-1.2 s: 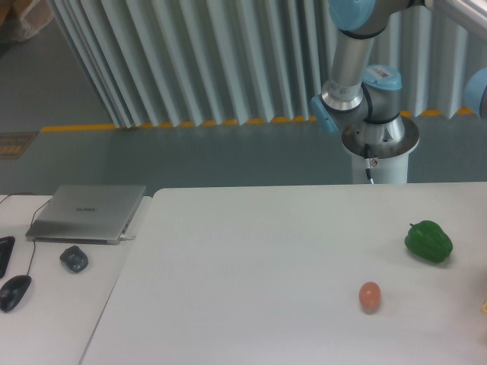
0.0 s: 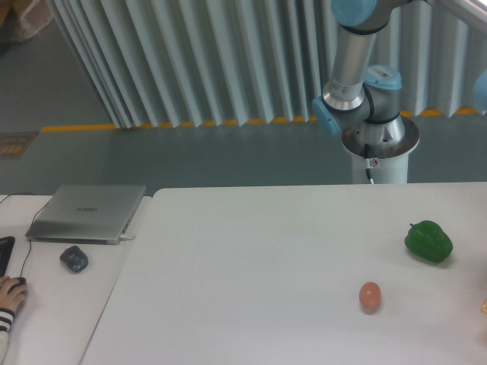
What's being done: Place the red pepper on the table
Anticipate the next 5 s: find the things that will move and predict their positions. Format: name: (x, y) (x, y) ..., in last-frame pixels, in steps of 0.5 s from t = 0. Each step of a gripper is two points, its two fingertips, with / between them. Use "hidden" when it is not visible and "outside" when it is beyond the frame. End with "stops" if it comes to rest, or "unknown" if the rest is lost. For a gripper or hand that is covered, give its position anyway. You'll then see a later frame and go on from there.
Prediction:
red bell pepper: hidden hidden hidden hidden hidden hidden hidden (447, 297) (433, 318) (424, 322) (425, 323)
gripper: outside outside outside outside outside outside outside (454, 294)/(446, 290) (442, 317)/(433, 312) (451, 321)/(413, 299) outside/(472, 238)

